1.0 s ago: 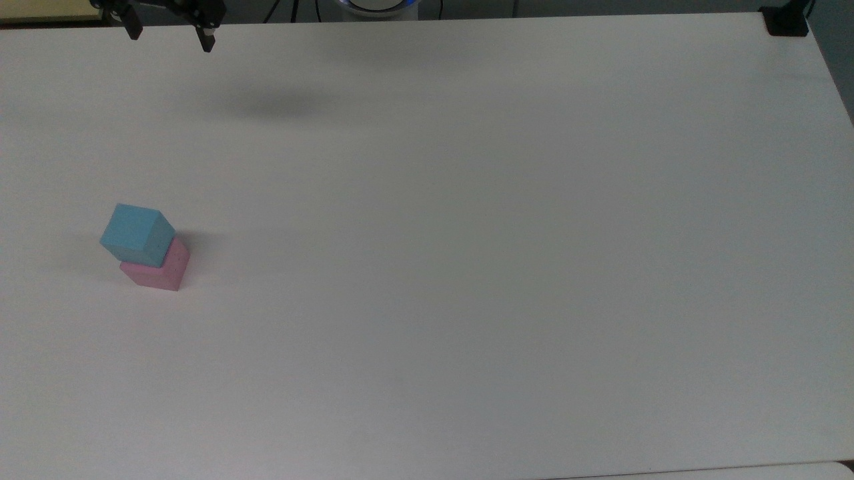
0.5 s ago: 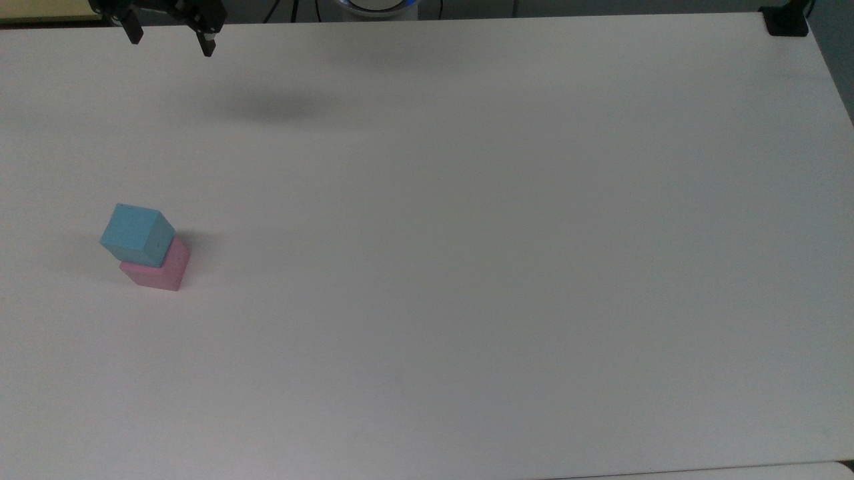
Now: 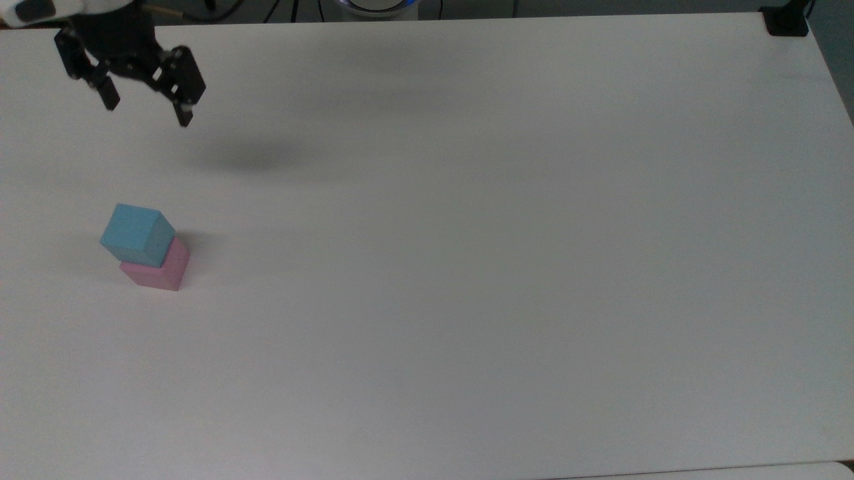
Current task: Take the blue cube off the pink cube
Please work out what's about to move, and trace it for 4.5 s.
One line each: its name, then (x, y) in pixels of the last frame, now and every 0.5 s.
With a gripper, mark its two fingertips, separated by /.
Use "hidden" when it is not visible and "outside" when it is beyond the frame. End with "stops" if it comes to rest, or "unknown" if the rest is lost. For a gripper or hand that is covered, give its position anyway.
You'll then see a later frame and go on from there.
blue cube: (137, 235) (137, 235) (139, 238) (152, 219) (273, 168) (475, 135) (537, 109) (528, 119) (525, 121) (519, 122)
black two-finger gripper: (109, 109)/(184, 125) (85, 222)/(155, 246) (113, 239)/(167, 259) (124, 218)/(174, 238) (244, 171)/(299, 183) (452, 148)/(498, 142) (515, 126)/(559, 114) (507, 130)/(558, 128) (455, 115)/(516, 116) (341, 92)/(413, 97)

